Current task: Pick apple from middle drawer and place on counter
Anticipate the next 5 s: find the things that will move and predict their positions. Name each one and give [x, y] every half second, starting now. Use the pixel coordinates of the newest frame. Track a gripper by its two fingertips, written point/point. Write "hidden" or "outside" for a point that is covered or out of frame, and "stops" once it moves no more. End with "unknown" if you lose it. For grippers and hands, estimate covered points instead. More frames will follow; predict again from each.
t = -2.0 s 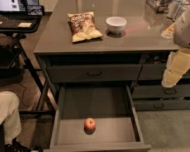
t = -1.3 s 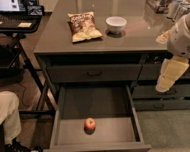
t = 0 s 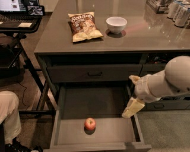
robot gripper: [129, 77]/[124, 116] [122, 84]/[118, 120] [115, 88]/[112, 123] [110, 91]/[108, 125] [106, 95]/[103, 127] [100, 100]/[98, 129] [96, 105]/[92, 133] [94, 107]/[90, 134] [94, 109]/[89, 135] [90, 114]/[87, 133] [89, 117]/[86, 129]

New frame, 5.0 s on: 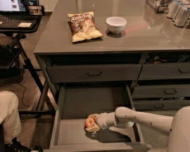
red apple: [90, 123] [92, 123] [97, 122] [104, 112] [110, 97] [114, 83] [119, 76] [117, 65] [113, 48] [111, 39] [113, 35]
robot gripper: [89, 117]/[86, 129] [90, 116]/[88, 129] [94, 115]/[94, 129] [101, 105]/[100, 120] [107, 90]/[106, 105] [111, 76]/[110, 91] [116, 68]/[115, 83] [115, 57]/[112, 73] [111, 40]/[108, 57] [110, 32]/[105, 46] [112, 28]/[106, 40]

